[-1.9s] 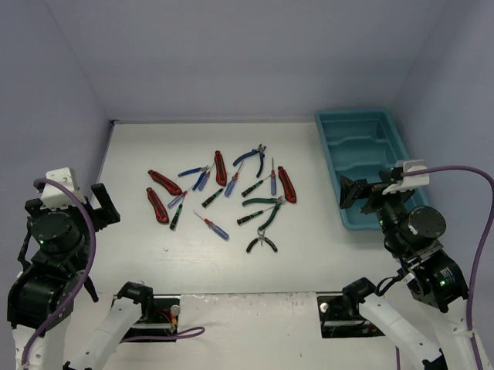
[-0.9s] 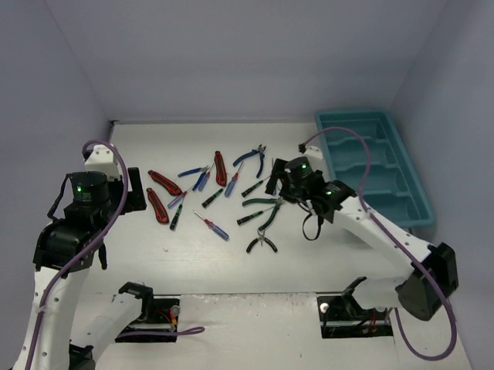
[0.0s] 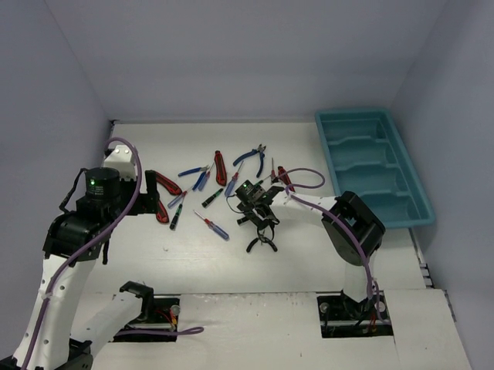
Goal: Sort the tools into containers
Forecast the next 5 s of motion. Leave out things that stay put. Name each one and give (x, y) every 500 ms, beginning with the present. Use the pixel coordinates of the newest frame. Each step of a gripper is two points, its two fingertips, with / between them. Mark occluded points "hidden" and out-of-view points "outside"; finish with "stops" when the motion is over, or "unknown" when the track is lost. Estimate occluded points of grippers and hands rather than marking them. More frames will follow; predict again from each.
black and green precision screwdriver: (252, 216) (251, 214) (251, 213) (251, 213) (254, 208) (310, 161) (361, 119) hidden (356, 136) stops
robot's left gripper: (125, 194)/(158, 195) (127, 195)/(160, 197) (122, 199)/(156, 201) (117, 204)/(151, 204) (119, 200)/(153, 200) (123, 194)/(157, 193) (126, 193)/(159, 191) (142, 191)/(172, 191) (209, 171)/(228, 180) (240, 178)/(252, 186) (249, 191)/(252, 193)
robot's right gripper: (244, 210)/(254, 220) (246, 213)/(249, 217) (243, 210)/(249, 217) (247, 214)/(249, 217) (251, 201)/(255, 204) (321, 122)/(324, 126) (355, 120)/(357, 124) (349, 114)/(358, 128) (355, 119)/(372, 132) (350, 145)/(369, 158) (335, 151)/(355, 163)

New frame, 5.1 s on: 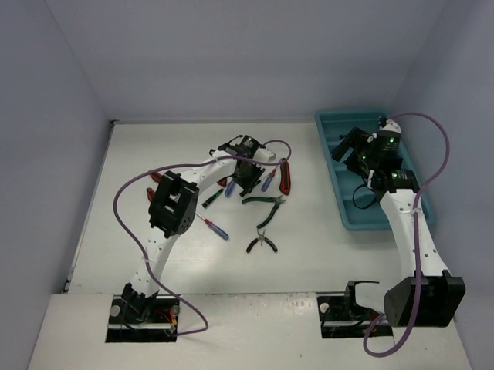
black and green precision screwdriver: (252, 187) (262, 151) (272, 147) (273, 145) (335, 118) (350, 123) (348, 133) stops
black and green precision screwdriver: (214, 197) (214, 197) (214, 197) (214, 197) (214, 197) (214, 197) (214, 197) (213, 195) (214, 189) (217, 177) (235, 168)
robot's left gripper: (249, 191)/(251, 193) (258, 160)/(261, 162) (271, 156)/(274, 157) (270, 156)/(275, 157) (230, 161)/(251, 170) (196, 185)/(217, 193) (194, 191)/(213, 199) (200, 193)/(214, 199) (206, 199)/(215, 203) (210, 193)/(214, 195) (230, 180)/(233, 181)
robot's right gripper: (332, 151)/(352, 163) (286, 146)/(305, 154) (271, 138)/(287, 143) (272, 141)/(275, 142) (328, 114)/(331, 117) (353, 122)/(355, 125) (352, 108)/(358, 126) (354, 106)/(364, 123) (343, 128)/(355, 143) (290, 146)/(306, 157) (245, 162)/(263, 170)

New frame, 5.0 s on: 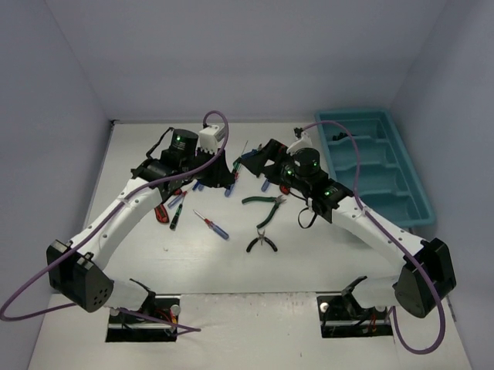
black and green precision screwdriver: (236, 167) (241, 167) (276, 147) (340, 121) (344, 135) (347, 134) hidden (347, 134) (347, 134) (347, 134) hidden
black and green precision screwdriver: (177, 215) (177, 215) (177, 215) (177, 215) (177, 215) (177, 215) (183, 208) (202, 175) (217, 167) (221, 167) (286, 126)
robot's left gripper: (231, 180)/(235, 181) (237, 179)/(241, 180) (220, 180)/(238, 183) (176, 206)/(196, 205) (169, 209)/(189, 208) (171, 222)/(184, 222) (179, 222)/(183, 221) (196, 177)/(201, 178) (213, 179)/(217, 180) (218, 179)/(221, 180) (198, 173)/(221, 179)
robot's right gripper: (242, 161)/(260, 169) (241, 162)/(246, 164) (269, 144)/(272, 146) (352, 115)/(354, 118) (348, 114)/(356, 129) (347, 108)/(360, 126) (300, 133)/(316, 145) (241, 159)/(260, 163) (219, 153)/(235, 154) (216, 162)/(219, 162) (288, 115)/(291, 117)

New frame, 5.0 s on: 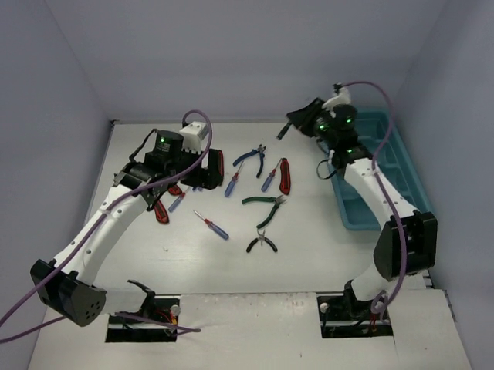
black and green precision screwdriver: (291, 123) (339, 122) (344, 135) (344, 134) (344, 134) (344, 134) hidden (344, 134) stops
red and black utility knife: (285, 177) (285, 177) (285, 177) (285, 177) (285, 176) (291, 170) (337, 135) (360, 143) (357, 157) (356, 160) hidden
robot's left gripper: (198, 173)/(221, 179) (180, 190)/(206, 194) (173, 188)/(201, 192) (170, 189)/(198, 194) (165, 193)/(193, 198) (163, 198)/(191, 203) (162, 199)/(191, 203) (163, 199)/(192, 203) (171, 193)/(199, 195) (194, 174)/(220, 174) (214, 174)/(233, 173)
robot's right gripper: (288, 115)/(291, 116) (344, 106)/(348, 112) (340, 106)/(356, 119) (280, 160)/(304, 161) (277, 175)/(297, 178) (283, 175)/(291, 176) (339, 124)/(346, 131) (362, 140)/(365, 148) (362, 139)/(365, 154) (356, 131)/(364, 148) (330, 148)/(343, 162)

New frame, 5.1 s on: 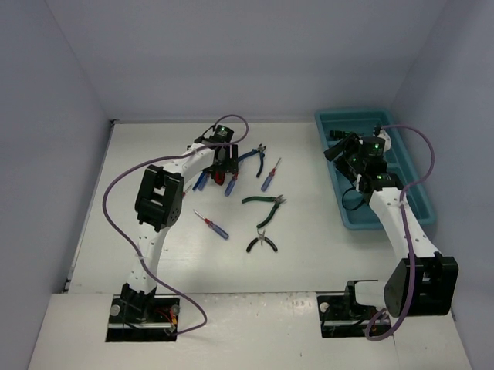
red and black utility knife: (218, 168) (222, 168) (230, 163) (243, 154) (247, 158) (258, 153) (287, 146) (314, 150) (340, 154) (357, 156) (357, 156)
robot's left gripper: (214, 174)/(232, 173) (220, 170)/(227, 169) (226, 163)/(233, 164) (244, 158)/(251, 160) (247, 158)/(253, 161) (246, 159)/(254, 162) (215, 170)/(238, 175) (171, 197)/(199, 196) (154, 200)/(181, 193) (142, 205)/(165, 192) (152, 208)/(168, 198)
robot's right gripper: (326, 152)/(339, 165) (320, 156)/(335, 168) (285, 141)/(303, 149) (255, 139)/(272, 145) (245, 143)/(257, 148) (250, 146)/(253, 147) (322, 125)/(326, 129) (364, 136)/(366, 140) (363, 137)/(371, 151) (371, 116)/(384, 133) (323, 137)/(338, 150)

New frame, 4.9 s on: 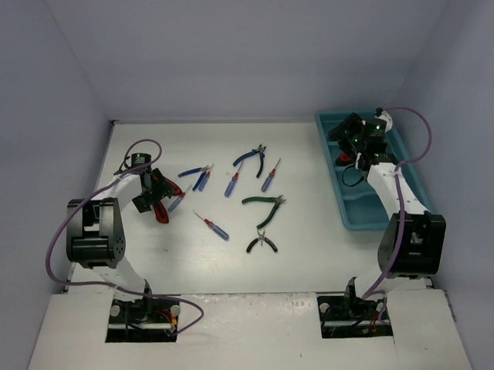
red and black utility knife: (157, 206) (162, 203) (176, 185) (211, 186) (218, 183) (241, 165) (298, 149) (358, 139) (355, 150) stops
robot's left gripper: (150, 208)/(168, 197) (157, 204)/(163, 199) (178, 179)/(185, 177) (213, 180)/(220, 182) (214, 178)/(221, 180) (210, 174)/(227, 177) (190, 178)/(214, 178) (170, 188)/(194, 183) (162, 191)/(185, 183) (156, 191)/(178, 179) (161, 188)/(178, 174)
robot's right gripper: (330, 132)/(345, 146) (298, 146)/(314, 155) (239, 147)/(257, 150) (208, 162)/(226, 162) (211, 170)/(222, 170) (222, 162)/(226, 162) (340, 122)/(343, 125) (365, 132)/(368, 136) (365, 129)/(372, 144) (380, 113)/(393, 132) (331, 137)/(347, 152)

